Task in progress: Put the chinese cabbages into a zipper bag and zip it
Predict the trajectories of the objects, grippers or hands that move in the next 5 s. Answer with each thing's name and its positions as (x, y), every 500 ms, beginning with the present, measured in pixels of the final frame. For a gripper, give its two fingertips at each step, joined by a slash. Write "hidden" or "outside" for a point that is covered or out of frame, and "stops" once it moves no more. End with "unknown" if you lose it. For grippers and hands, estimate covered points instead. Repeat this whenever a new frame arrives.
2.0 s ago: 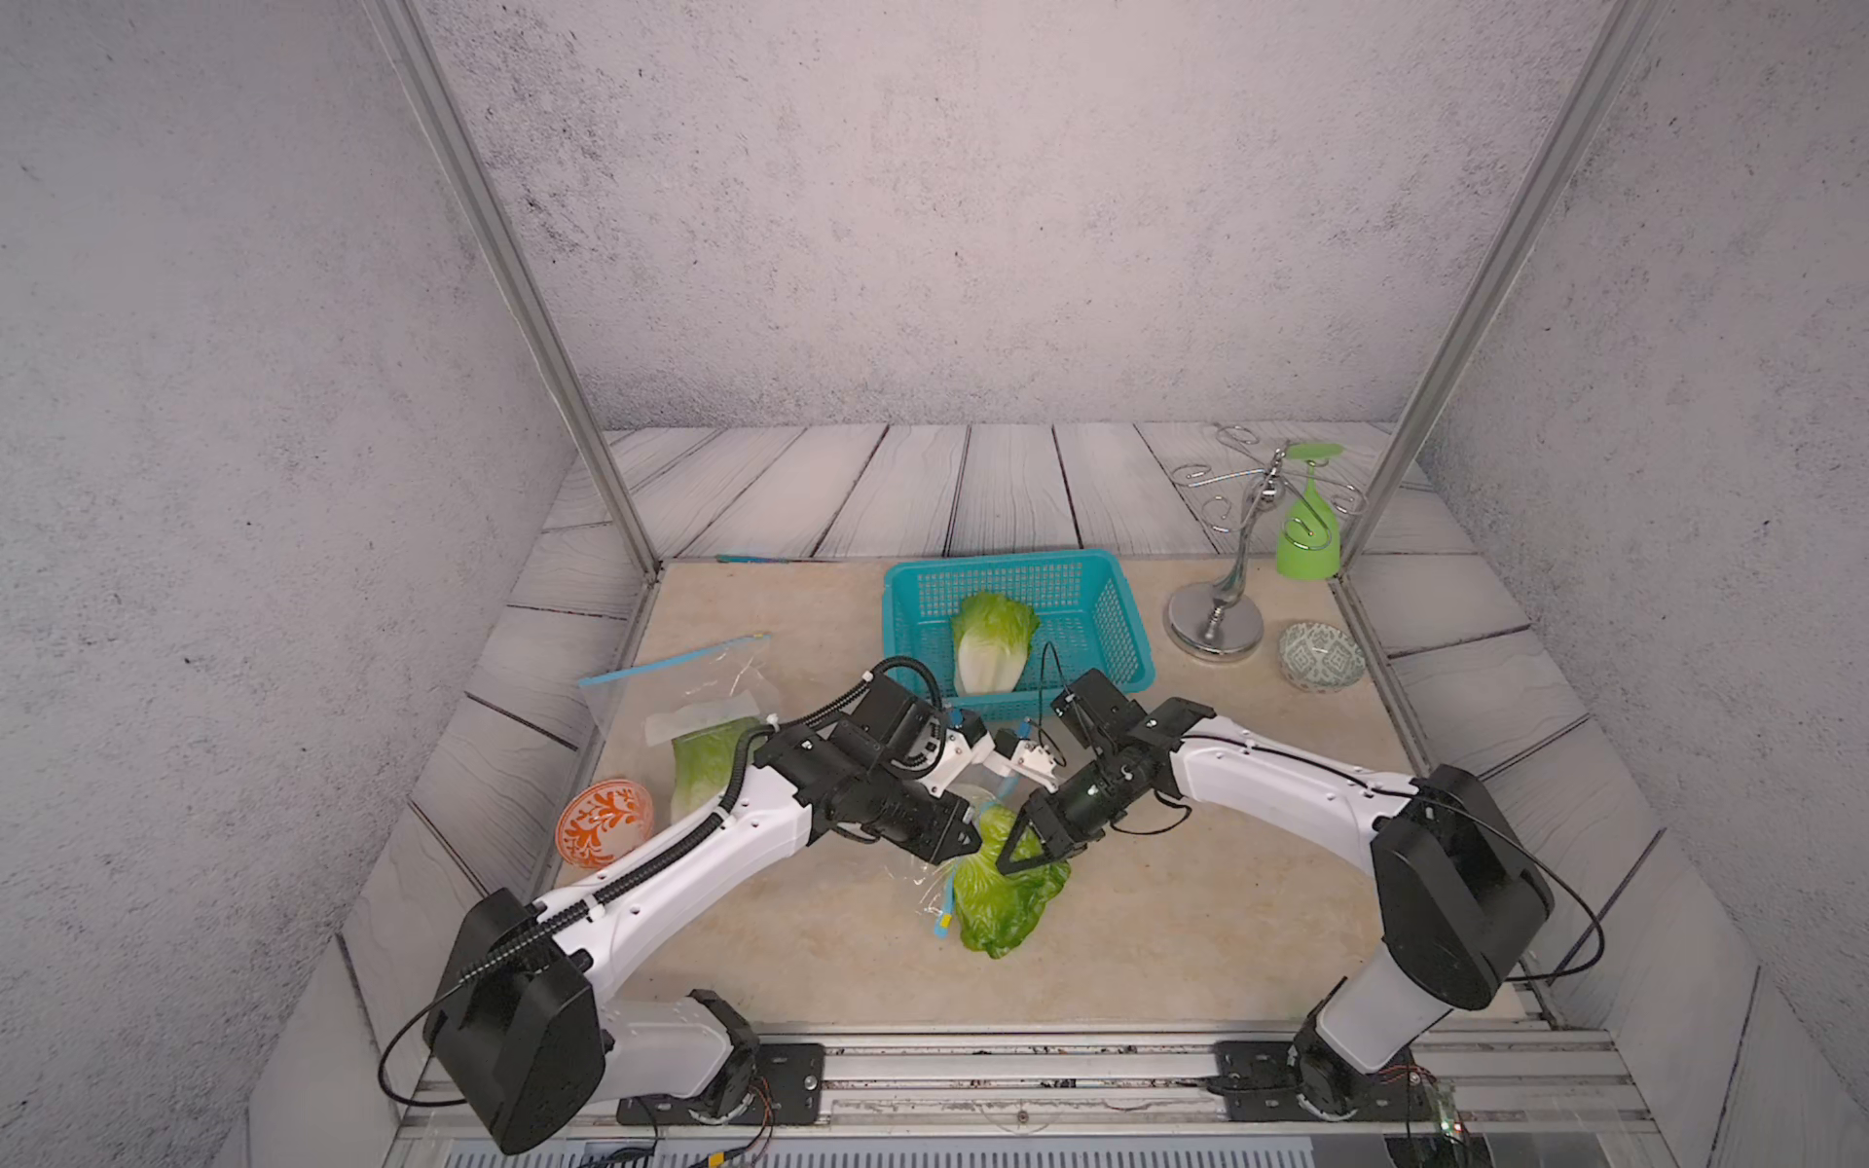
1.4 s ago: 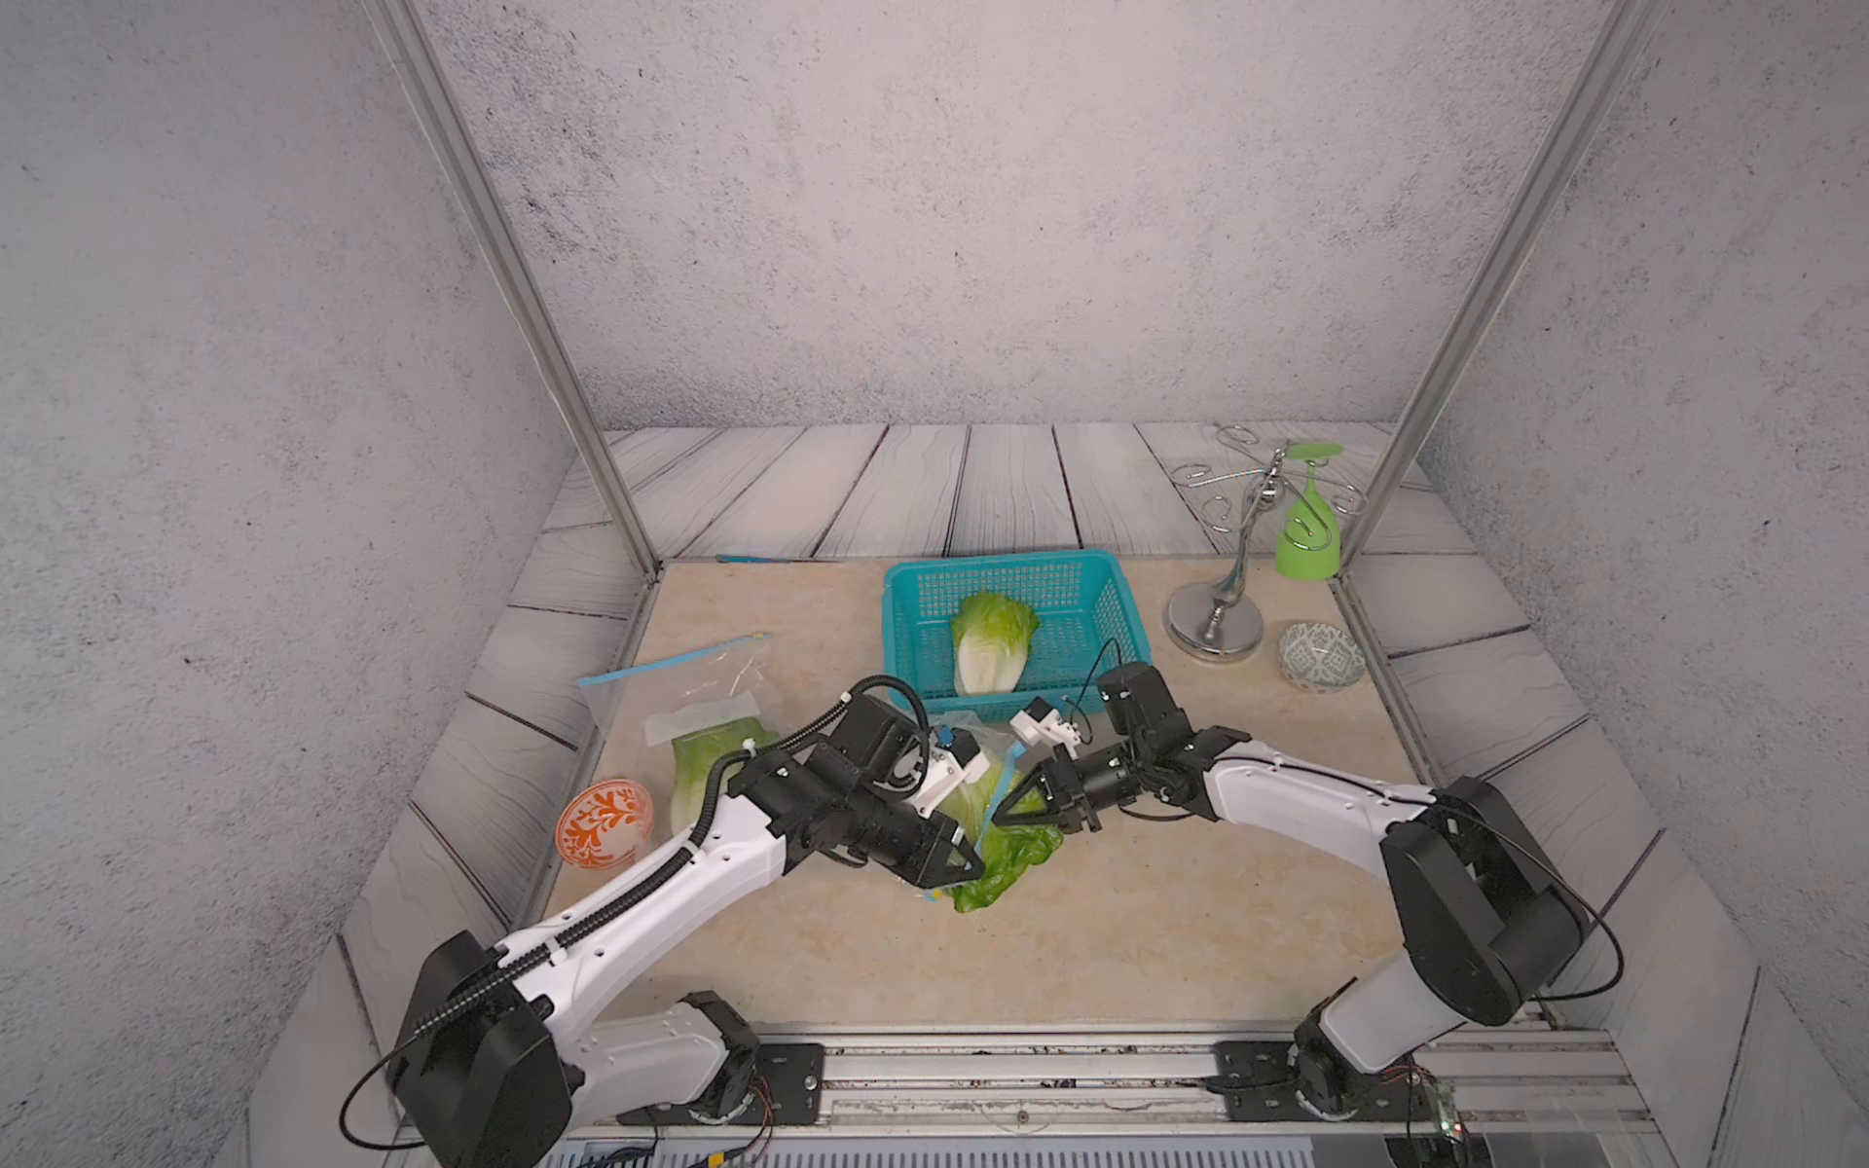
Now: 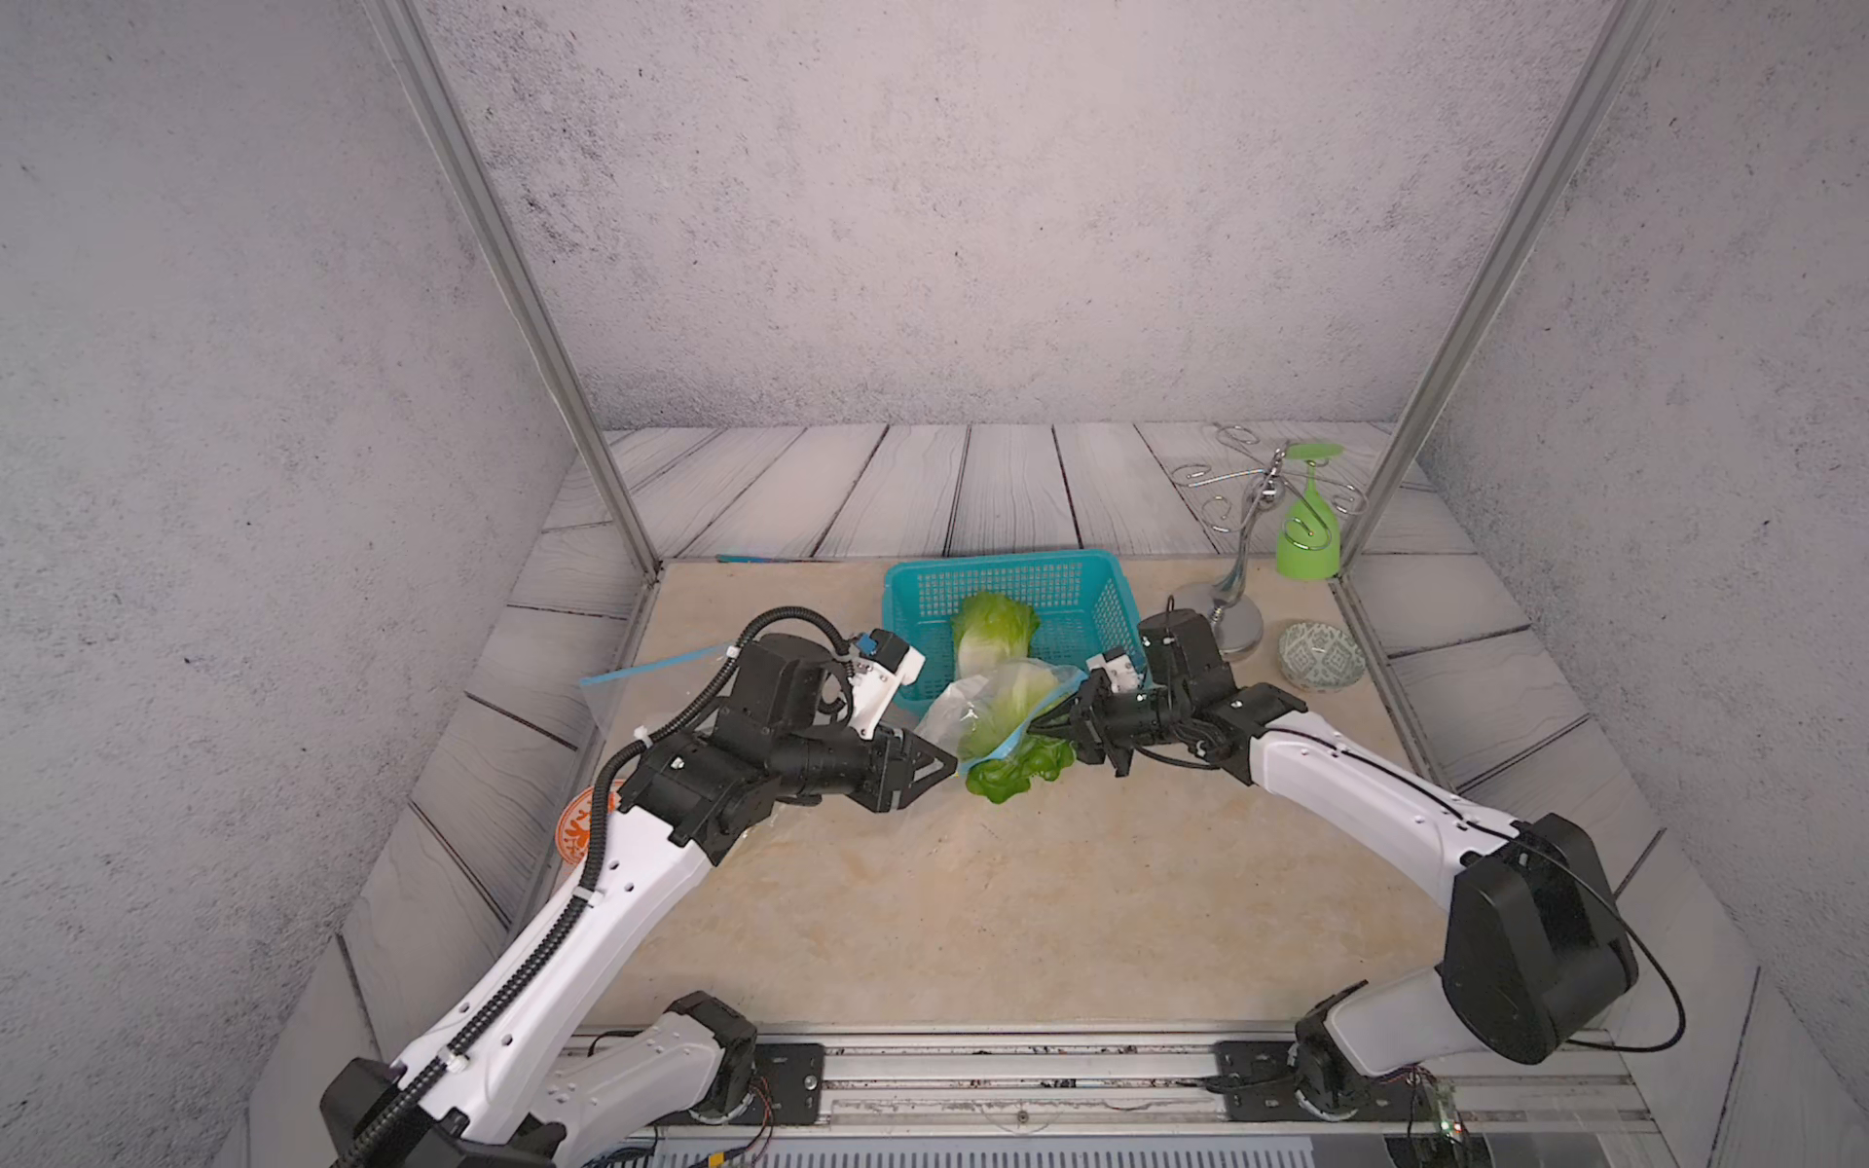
robot's left gripper: (934, 756)/(955, 765) (950, 765)/(971, 781) (955, 785)/(975, 779) (955, 754)/(964, 748) (949, 748)/(962, 739) (945, 751)/(959, 739) (940, 732)/(952, 720) (936, 720)/(944, 711) (945, 735)/(950, 730) (949, 731)/(949, 730) (953, 763)/(953, 763)

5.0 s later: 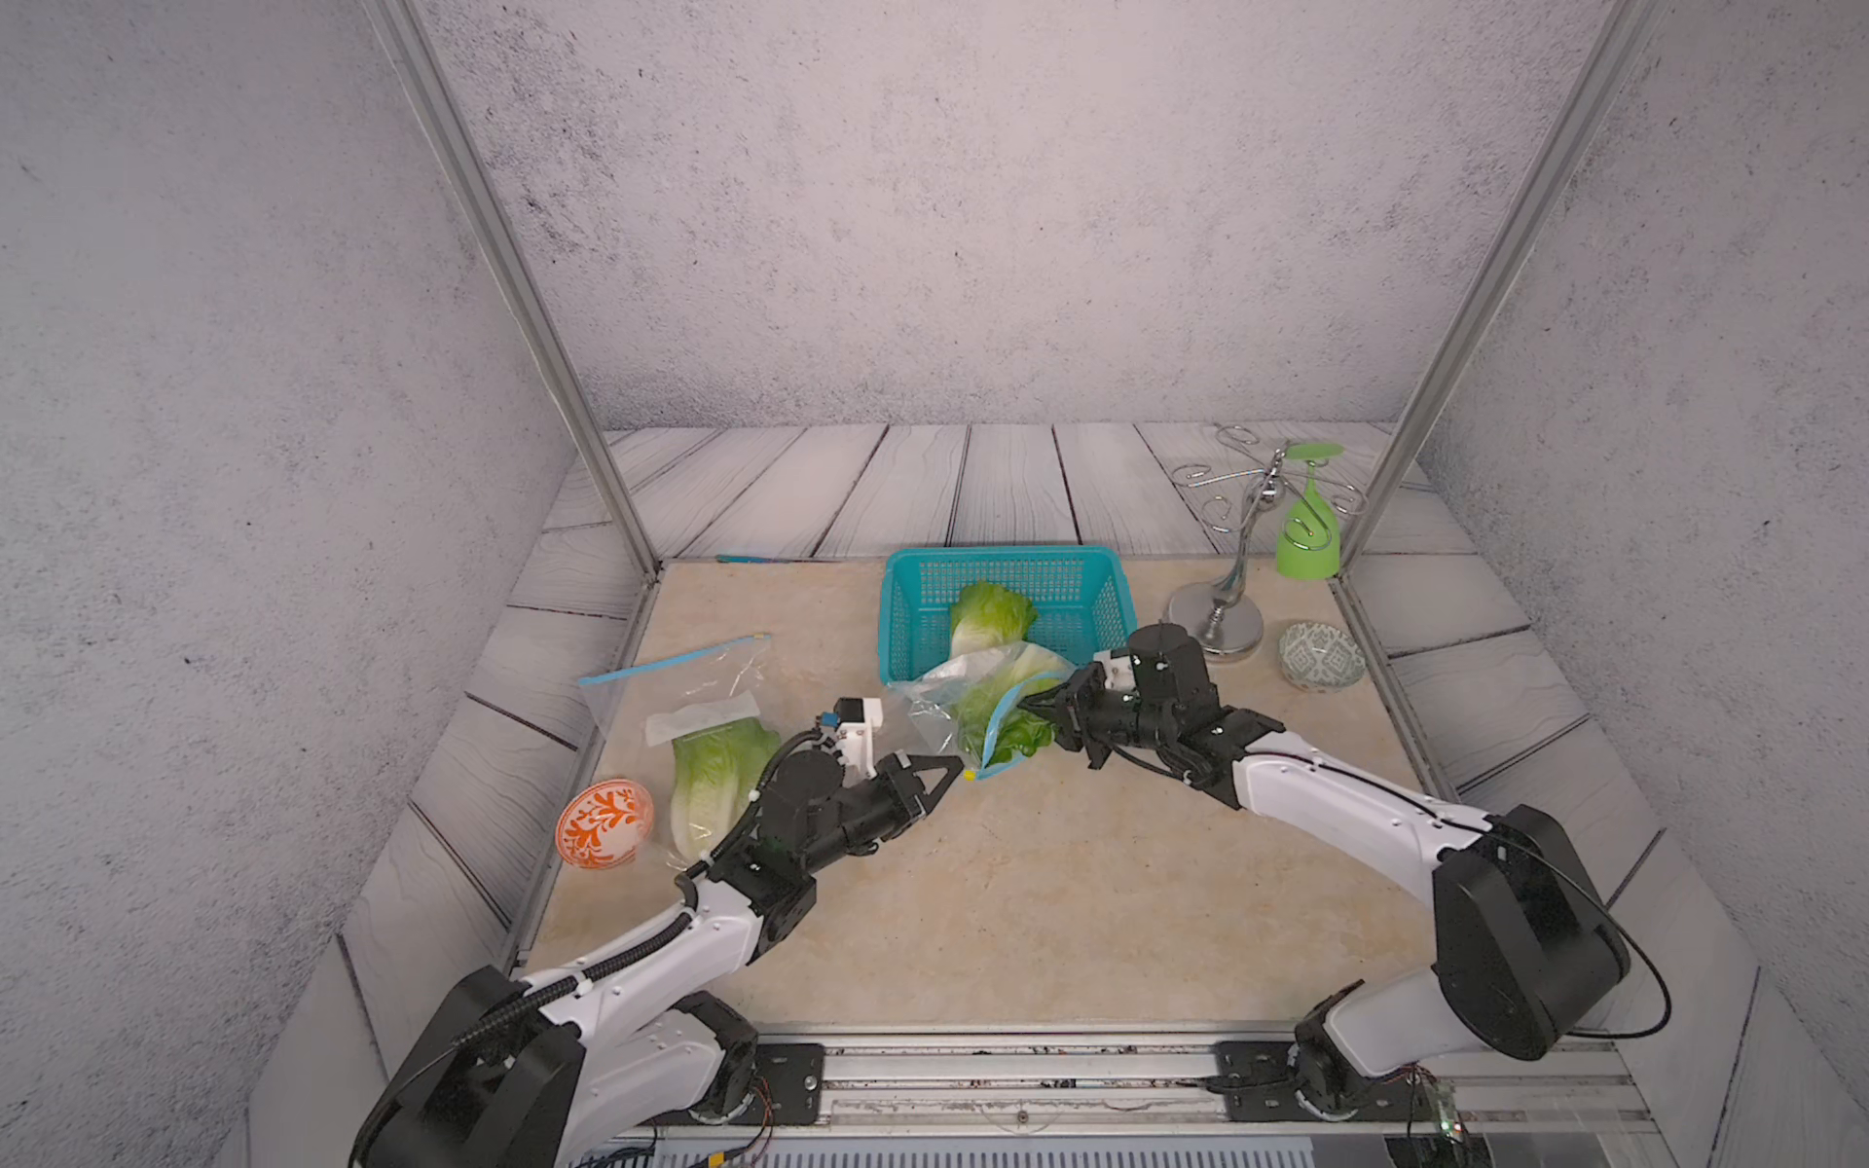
chinese cabbage: (1013, 704) (1016, 683) (1048, 707) (1051, 733) (1048, 742) (1066, 739) (1076, 741) (1044, 774) (1030, 791) (984, 807) (976, 815)
clear zipper bag with blue strip: (970, 710) (990, 695) (1013, 727) (1005, 762) (999, 774) (1010, 775) (1013, 775) (980, 770) (981, 782) (952, 792) (947, 797)
robot's left gripper: (959, 763)/(960, 763) (982, 757)/(988, 753) (988, 758)/(1005, 757) (1007, 753)/(1038, 754) (1030, 759)/(1055, 759) (1039, 741)/(1039, 741) (1040, 724)/(1041, 724) (1041, 729)/(1042, 729) (1042, 740)/(1042, 740) (1036, 771)/(1037, 771) (1018, 782)/(1018, 782)
robot's right gripper: (1024, 700)/(1026, 708) (1029, 686)/(1033, 694) (1049, 714)/(1056, 718) (1052, 740)/(1061, 743) (1044, 749)/(1053, 752) (1033, 747)/(1073, 760) (1095, 705)/(1130, 735) (1063, 725)/(1093, 745) (1096, 782)/(1111, 794) (1006, 783)/(1019, 796) (1070, 772)/(1093, 789)

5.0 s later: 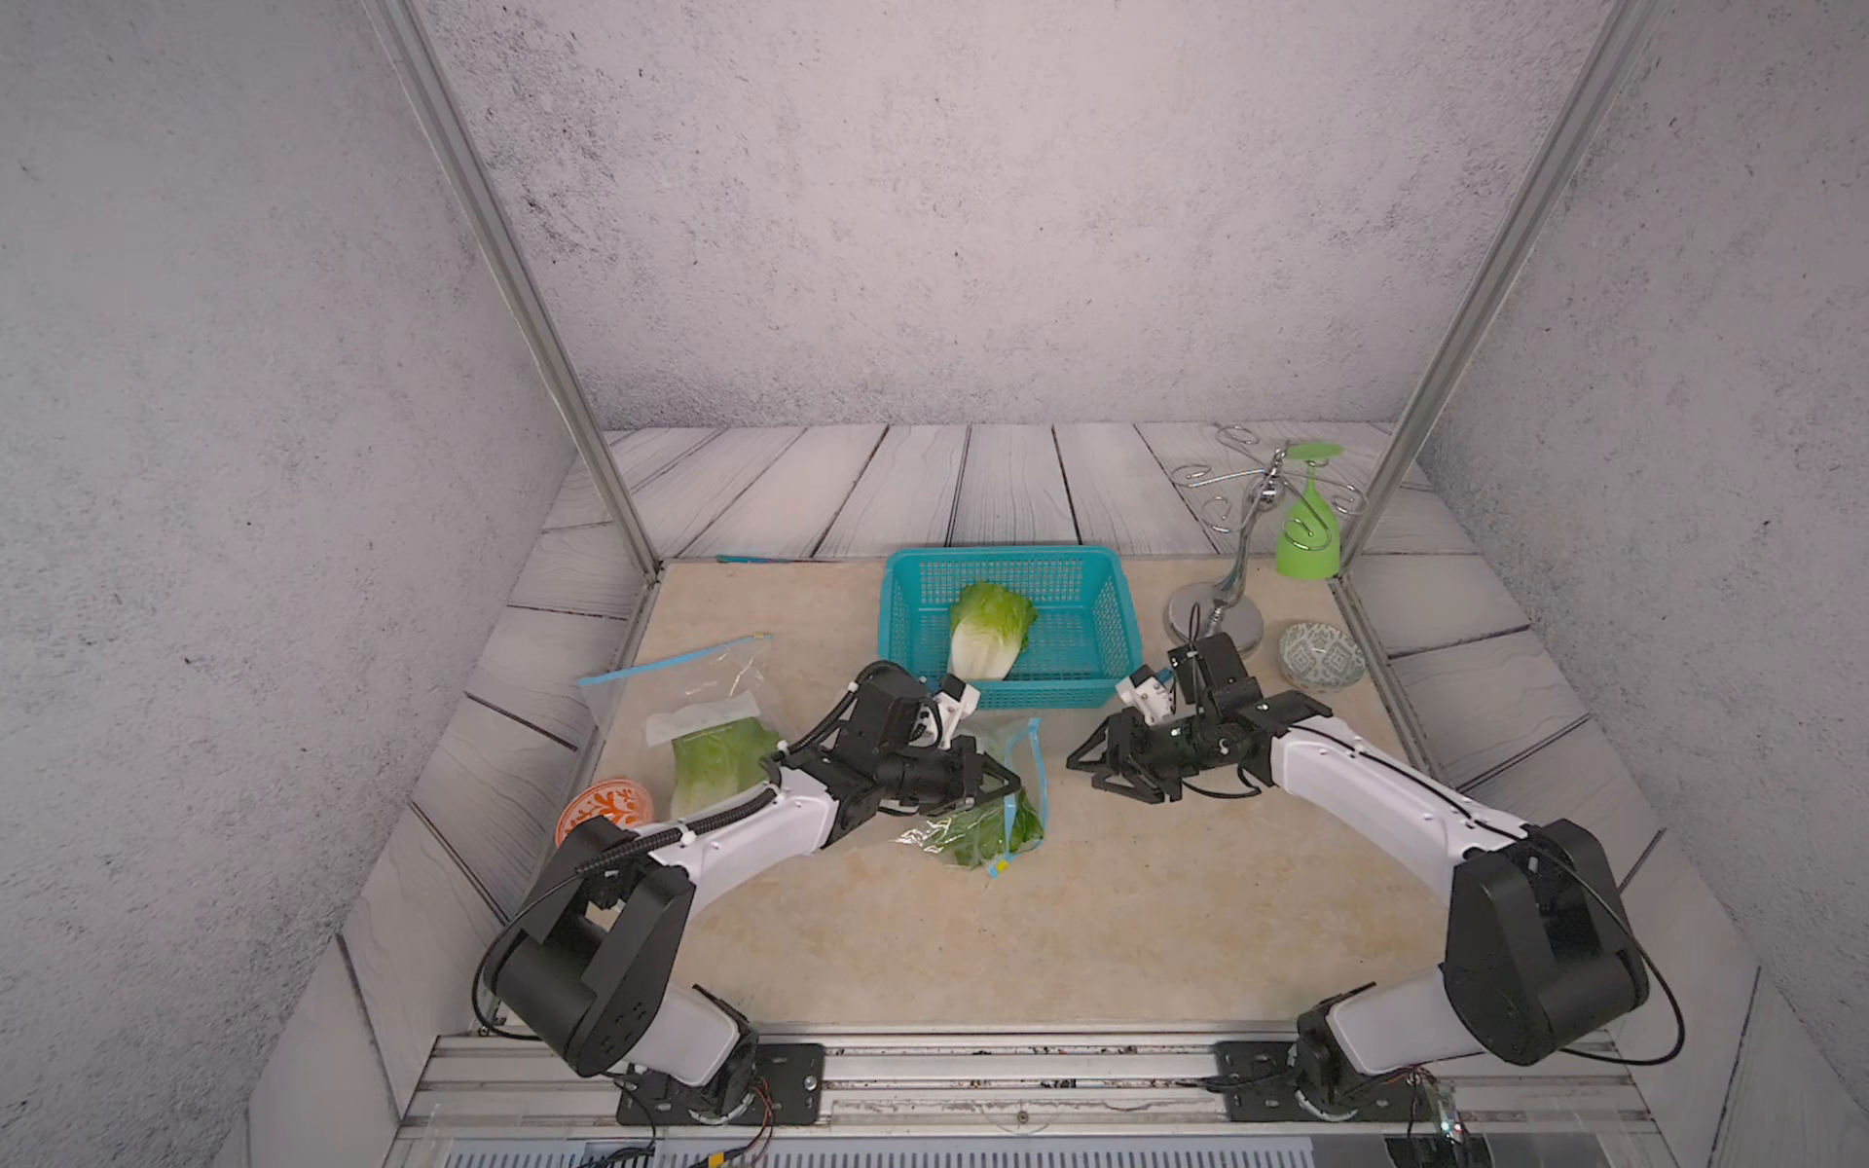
chinese cabbage: (975, 815) (984, 818) (991, 767) (986, 779) (935, 791) (921, 793) (915, 799) (917, 800) stops
chinese cabbage: (990, 631) (990, 631) (990, 631) (990, 631) (990, 631) (990, 631) (988, 631) (982, 631) (1019, 606) (1087, 585) (1057, 657)
clear zipper bag with blue strip: (946, 797) (955, 800) (983, 754) (979, 740) (946, 749) (932, 745) (926, 744) (934, 745) (943, 755) stops
robot's left gripper: (1018, 783)/(1018, 783) (1018, 770)/(1018, 770) (968, 752)/(969, 752) (948, 731)/(948, 731) (925, 726)/(925, 726) (891, 702)/(892, 702) (900, 707)/(901, 707) (919, 706)/(920, 706) (936, 715)/(936, 715) (985, 716)/(986, 716) (996, 705)/(996, 705)
robot's right gripper: (1068, 765)/(1091, 783) (1040, 800)/(1059, 811) (1038, 706)/(1039, 706) (1020, 684)/(1021, 685) (996, 684)/(997, 685) (1053, 549)/(1084, 573) (978, 606)/(1030, 626) (975, 630)/(1014, 643) (1016, 603)/(1029, 611) (1109, 572)/(1123, 574) (1068, 662)/(1081, 665)

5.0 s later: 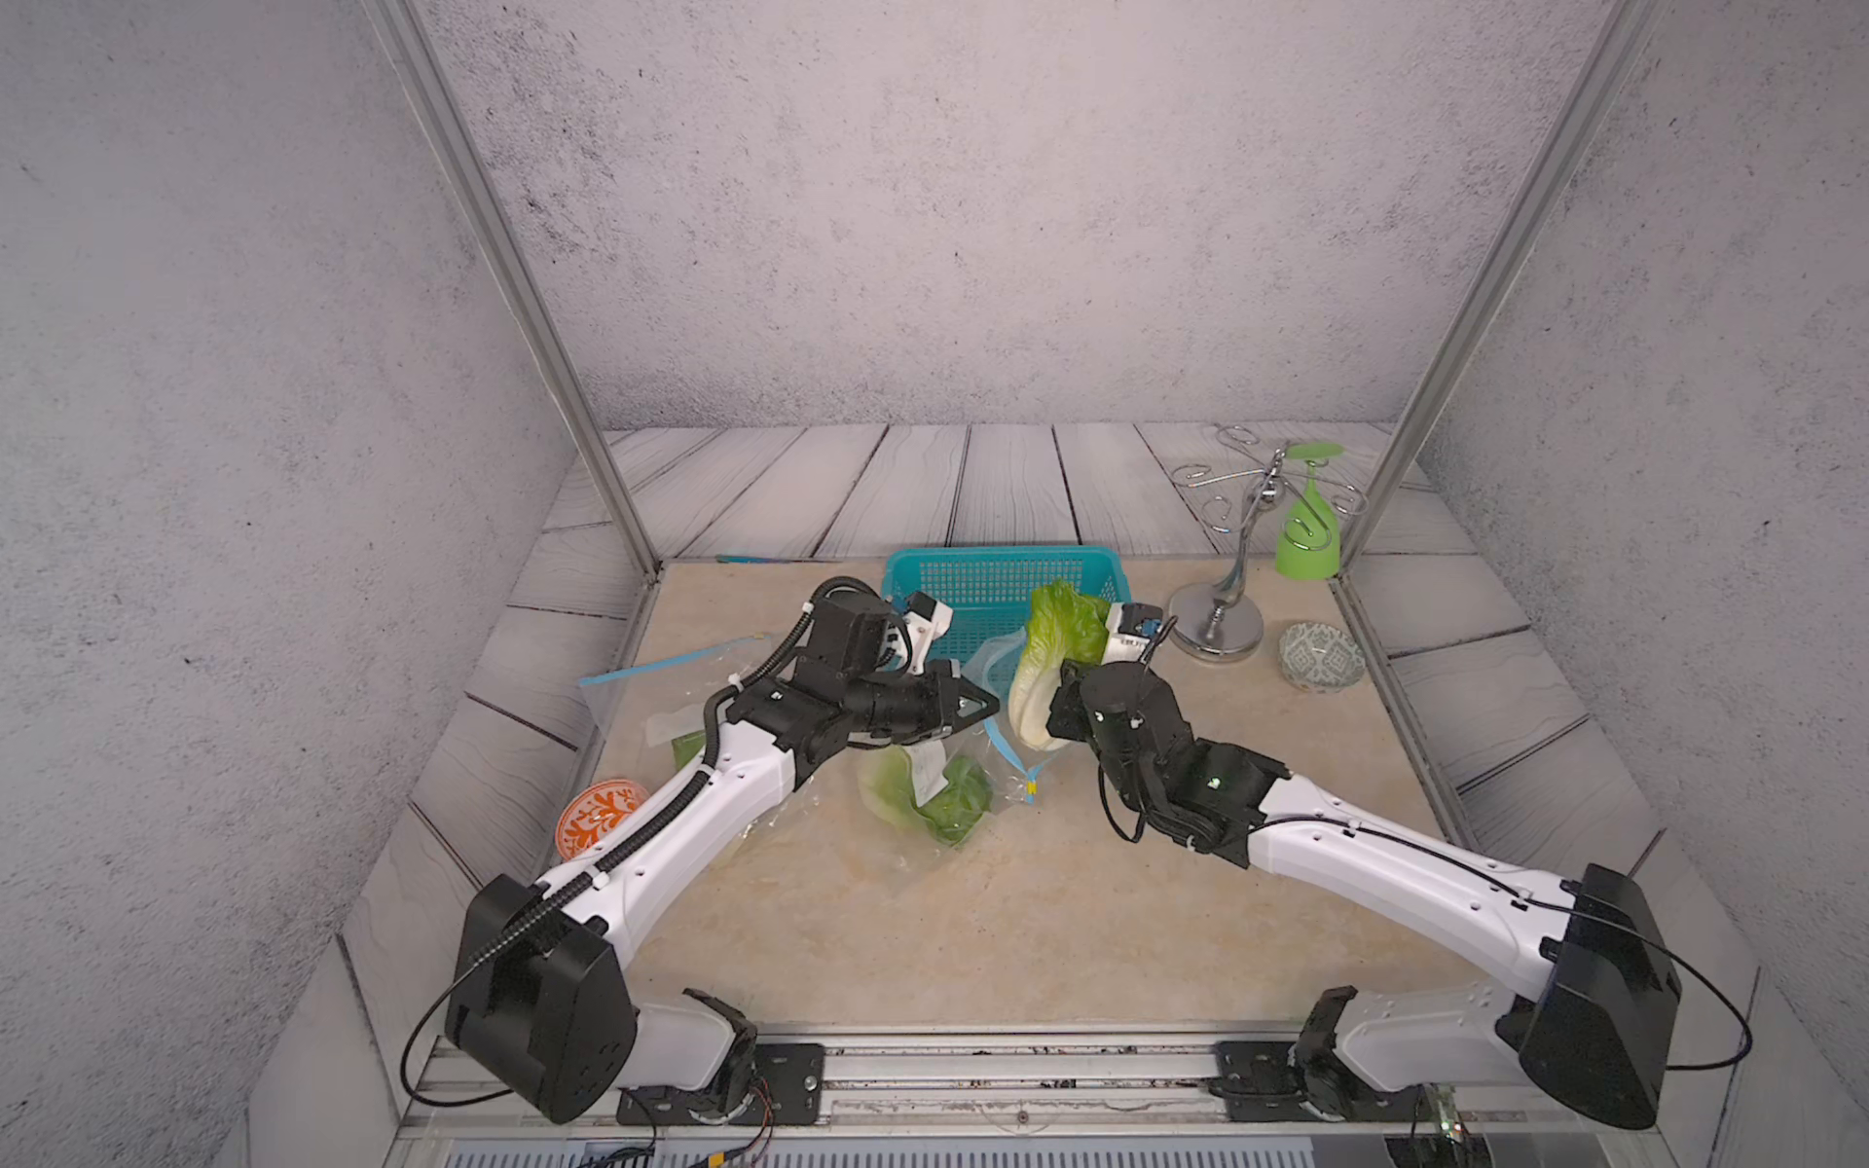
chinese cabbage: (929, 791) (925, 790) (922, 796) (920, 800) (916, 802) (912, 803) (897, 800) (864, 806) stops
chinese cabbage: (1054, 663) (1050, 673) (1029, 721) (1025, 742) (1033, 759) (1029, 765) (993, 768) (958, 797) (958, 800) (955, 810) (959, 816)
clear zipper bag with blue strip: (949, 762) (946, 763) (946, 775) (946, 785) (948, 787) (947, 788) (929, 785) (905, 800) (897, 800) stops
robot's left gripper: (997, 705)/(997, 705) (1006, 699)/(1006, 699) (1012, 702)/(1012, 702) (1019, 708)/(1019, 708) (1014, 716)/(1015, 716) (1015, 718)/(1016, 718) (1016, 739)/(1016, 739) (1002, 767)/(1003, 767) (980, 766)/(981, 766) (978, 795)/(979, 794) (962, 826)/(983, 822)
robot's right gripper: (1070, 662)/(1082, 664) (1052, 678)/(1063, 681) (1026, 729)/(1038, 728) (1024, 737)/(1058, 739) (1034, 717)/(1079, 728) (1059, 742)/(1100, 752) (1027, 757)/(1034, 759) (986, 773)/(1001, 780) (1028, 792)/(1057, 816) (994, 772)/(1032, 804) (992, 792)/(1000, 796)

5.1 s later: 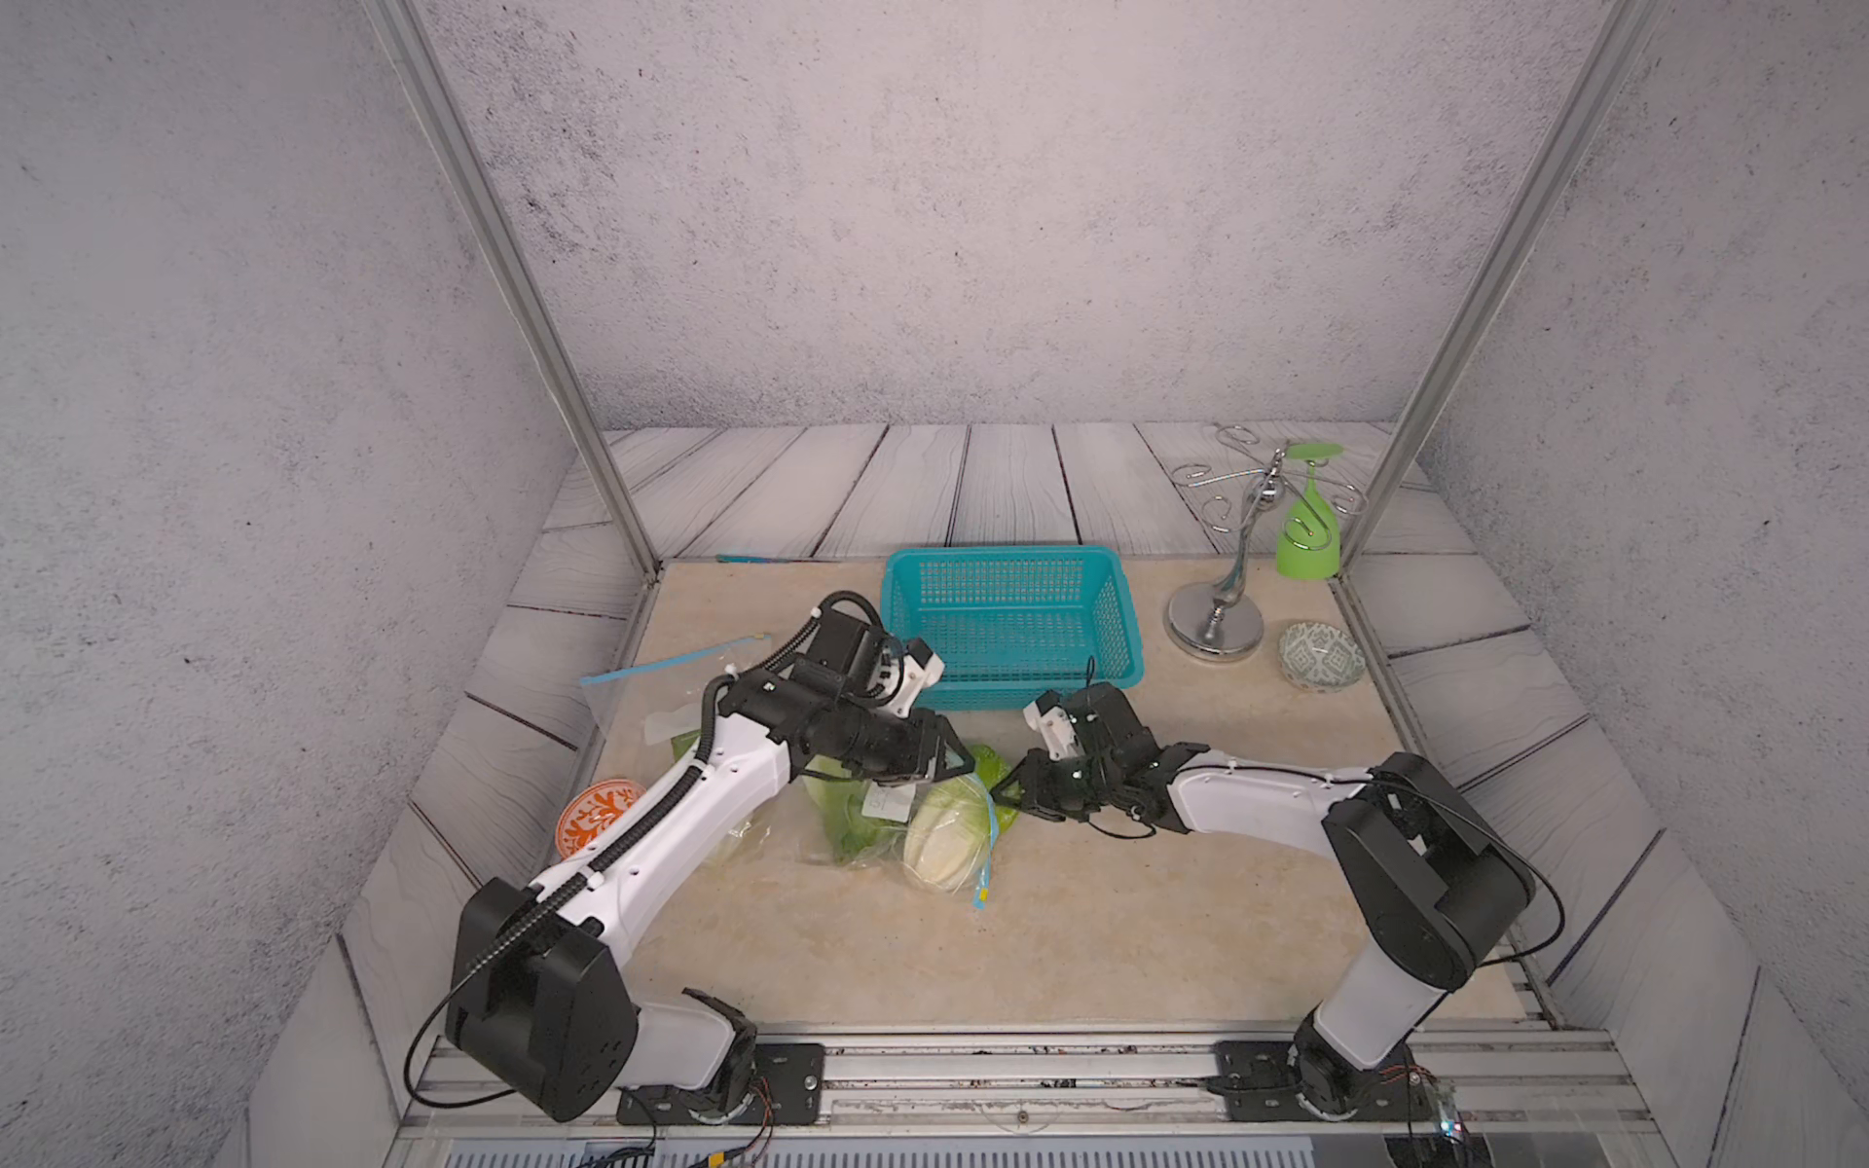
chinese cabbage: (856, 806) (856, 803) (857, 803) (861, 812) (859, 812) (862, 804) (882, 787) (918, 772) (961, 765) stops
chinese cabbage: (961, 818) (964, 826) (967, 829) (967, 838) (966, 836) (953, 835) (949, 808) (969, 774) (1008, 753) (1018, 748) (1004, 740)
clear zipper bag with blue strip: (900, 815) (902, 821) (903, 819) (905, 832) (902, 832) (897, 821) (911, 798) (938, 772) (981, 756) stops
robot's left gripper: (947, 771)/(973, 768) (915, 772)/(952, 779) (946, 759)/(977, 764) (928, 813)/(961, 814) (942, 787)/(943, 787) (959, 759)/(960, 759) (973, 721)/(974, 721) (987, 670)/(987, 670) (996, 651)/(996, 651) (1003, 657)/(1003, 656) (978, 650)/(979, 649)
robot's right gripper: (993, 795)/(1001, 798) (990, 801)/(996, 802) (991, 796)/(996, 797) (992, 801)/(997, 802) (991, 807)/(995, 808) (974, 808)/(978, 807) (963, 776)/(977, 777) (992, 732)/(1024, 734) (1023, 701)/(1057, 709) (1022, 677)/(1053, 689) (1098, 676)/(1130, 699)

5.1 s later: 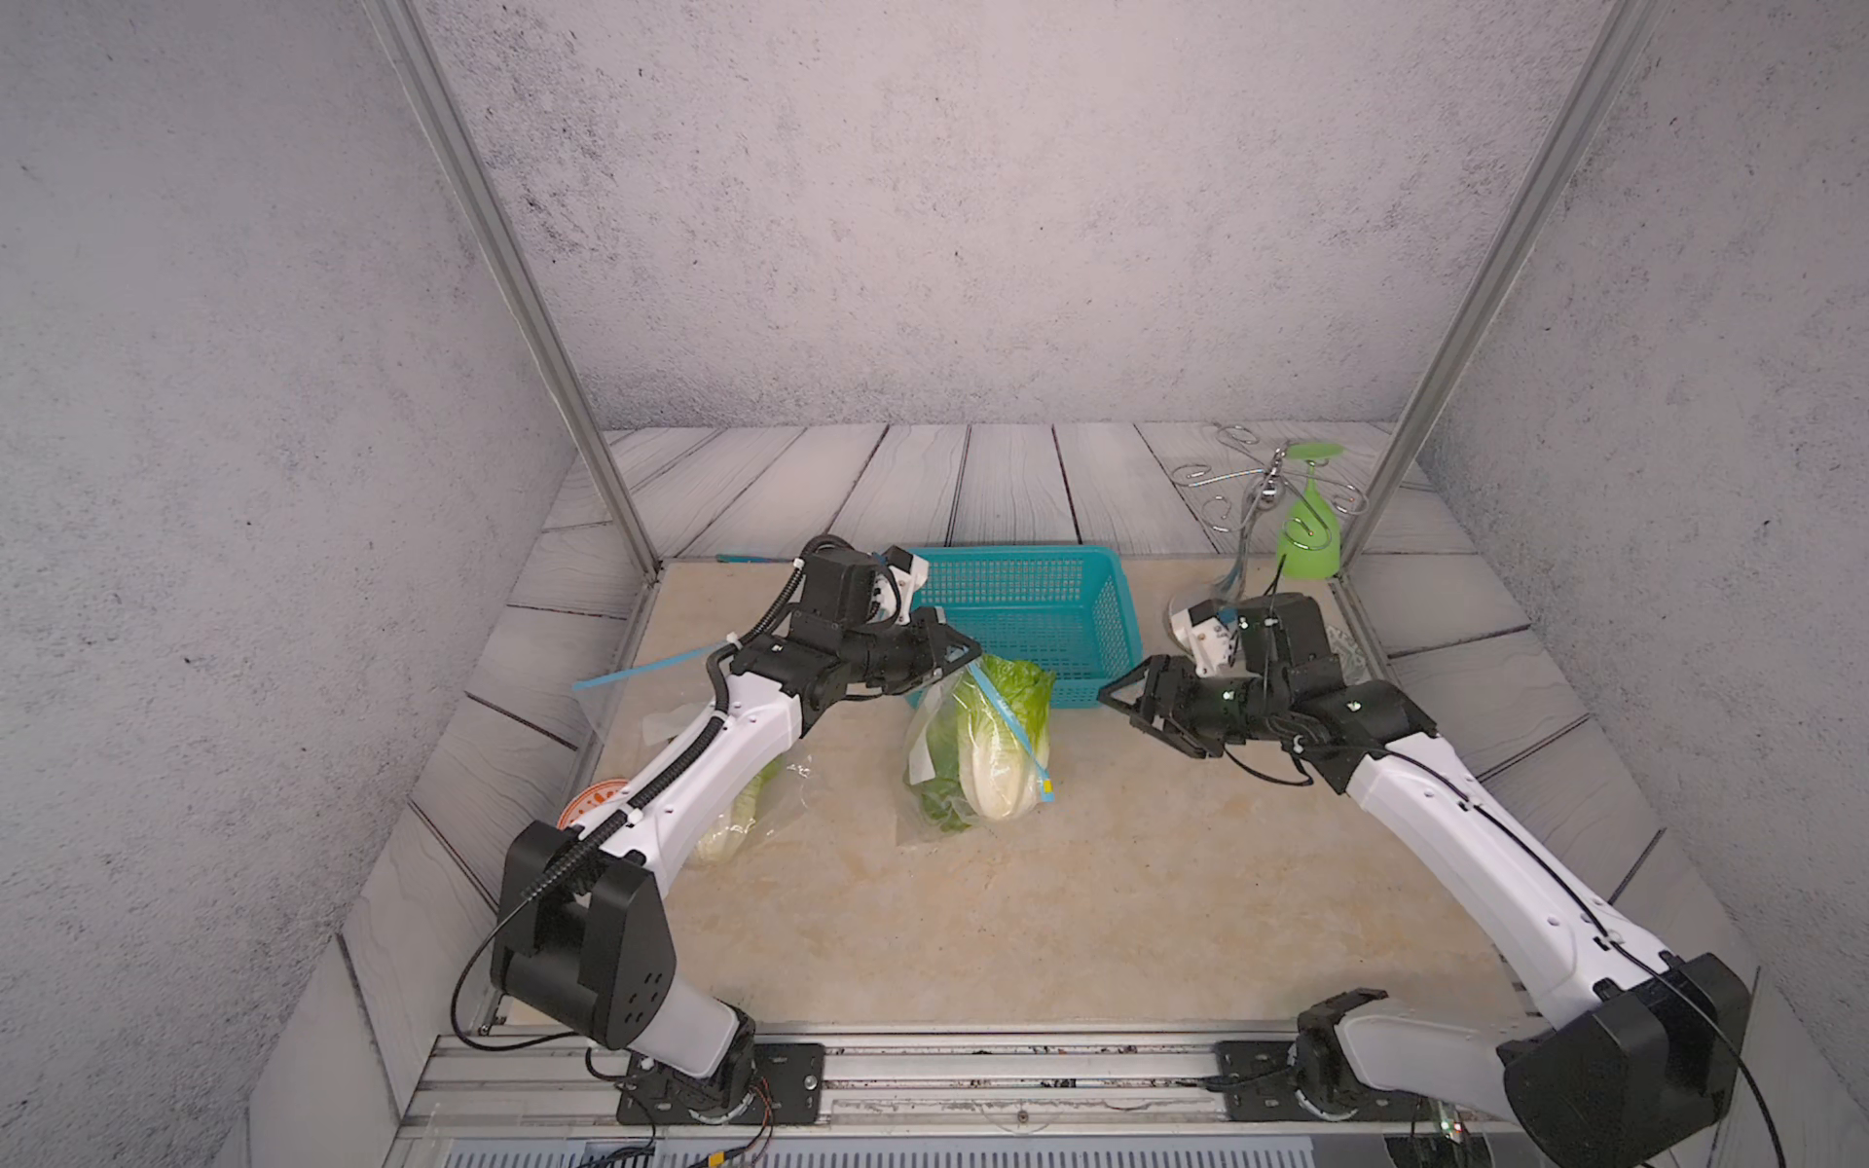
chinese cabbage: (1002, 739) (1010, 755) (1033, 772) (1036, 779) (1006, 777) (1023, 758) (1053, 742) (1044, 745) (1039, 744) stops
clear zipper bag with blue strip: (972, 750) (977, 762) (994, 775) (999, 778) (975, 771) (988, 762) (1009, 761) (1003, 756) (995, 752) stops
robot's left gripper: (978, 650)/(978, 649) (998, 664)/(999, 664) (1045, 681)/(1046, 681) (1054, 699)/(1054, 698) (1060, 710)/(1061, 710) (1031, 667)/(1031, 666) (1028, 660)/(1028, 660) (1027, 663)/(1028, 662) (1027, 660)/(1028, 659) (1025, 656)/(1025, 656) (984, 652)/(985, 652)
robot's right gripper: (1100, 696)/(1130, 719) (1058, 746)/(1089, 773) (1070, 741)/(1103, 758) (1078, 749)/(1100, 760) (1032, 761)/(1043, 769) (1048, 720)/(1079, 738) (1100, 771)/(1134, 776) (1089, 798)/(1117, 786) (1070, 786)/(1085, 780) (1061, 785)/(1068, 783) (1074, 761)/(1078, 759)

